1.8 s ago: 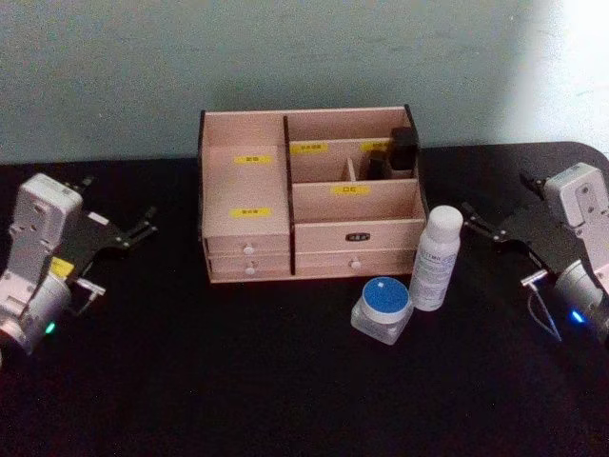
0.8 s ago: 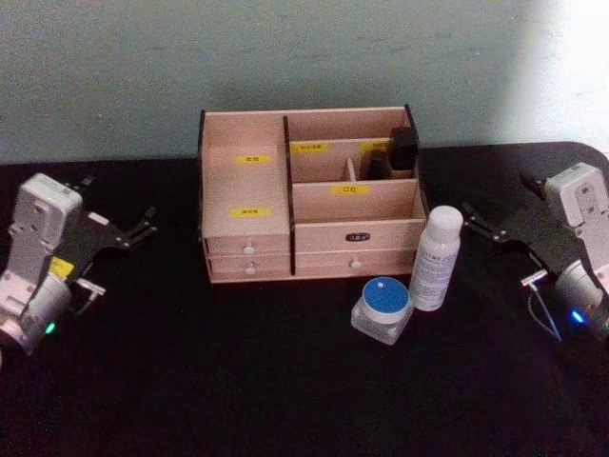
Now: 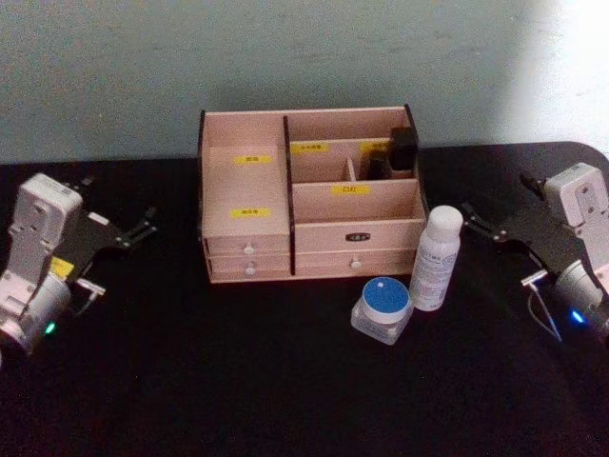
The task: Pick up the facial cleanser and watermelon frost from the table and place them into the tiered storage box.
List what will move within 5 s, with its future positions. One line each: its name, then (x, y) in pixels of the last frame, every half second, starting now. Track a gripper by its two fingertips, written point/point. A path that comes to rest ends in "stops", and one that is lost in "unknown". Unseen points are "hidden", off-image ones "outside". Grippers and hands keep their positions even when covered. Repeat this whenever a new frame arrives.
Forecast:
robot's right gripper: (469, 205)/(524, 174) (469, 205)/(524, 174) (469, 205)/(524, 174) (469, 205)/(524, 174) (473, 223)/(528, 192) (470, 275)/(523, 239) (437, 273)/(487, 241) (416, 261)/(465, 231) (411, 252)/(459, 226) (412, 252)/(457, 226) (420, 246)/(448, 231)

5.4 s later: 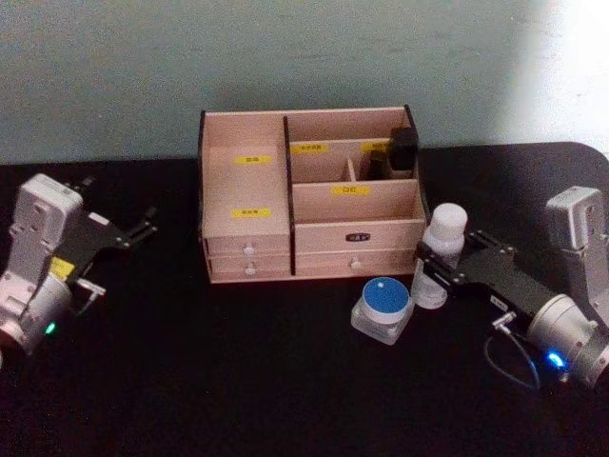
white bottle: (439, 256) (441, 213) (417, 163) (376, 109) (357, 108) (343, 120) (336, 120) (332, 129) (330, 142) (330, 154) (328, 157)
robot's right gripper: (424, 243)/(453, 228) (434, 205)/(464, 187) (408, 142)/(438, 124) (360, 92)/(388, 74) (334, 98)/(361, 81) (328, 107)/(354, 90) (321, 107)/(347, 91) (316, 114)/(341, 98) (316, 130)/(341, 114) (315, 141)/(340, 126) (315, 143)/(340, 127)

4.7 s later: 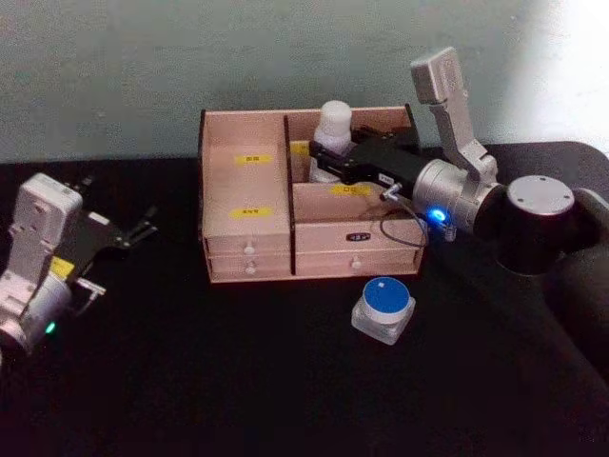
robot's right gripper: (315, 143)/(339, 128) (311, 145)/(343, 125) (307, 148)/(349, 122) (318, 153)/(360, 126) (343, 207)/(383, 172) (368, 274)/(406, 236) (379, 313)/(414, 271) (375, 317)/(408, 276) (368, 316)/(401, 274) stops

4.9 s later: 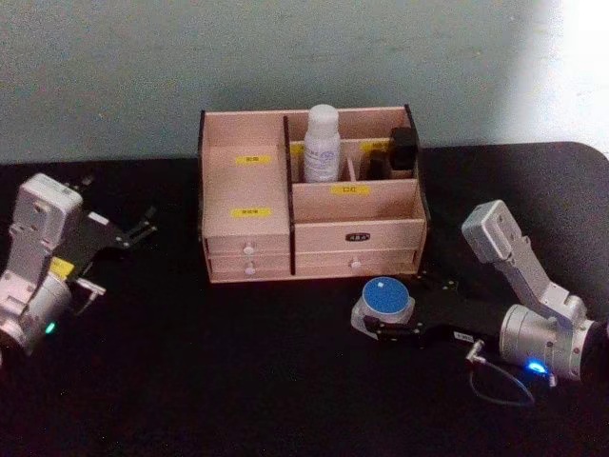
clear jar with blue lid: (383, 310) (381, 307) (380, 304) (368, 252) (333, 208) (291, 176) (259, 167) (249, 171) (247, 176) (247, 179) (245, 181)
robot's right gripper: (368, 319)/(401, 277) (372, 312)/(396, 282) (371, 303)/(395, 273) (362, 254)/(387, 223) (328, 203)/(354, 171) (279, 176)/(304, 145) (246, 163)/(271, 134) (236, 170)/(260, 143) (236, 176)/(260, 150) (236, 176)/(260, 149) (232, 181)/(266, 144)

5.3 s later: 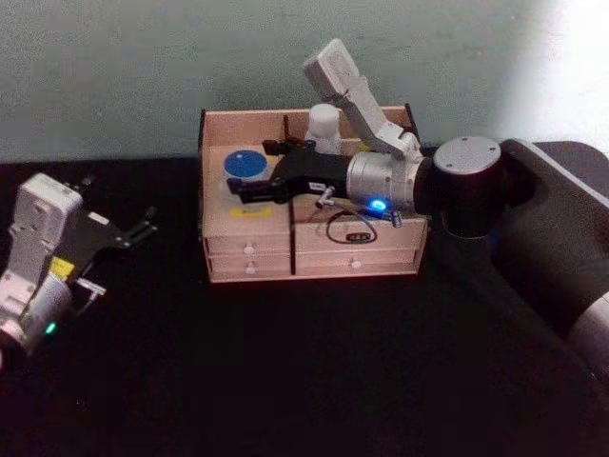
robot's right gripper: (232, 181)/(266, 144) (241, 132)/(279, 95) (346, 100)/(397, 71) (451, 140)/(508, 126) (460, 199)/(515, 190) (455, 215)/(509, 206) stops

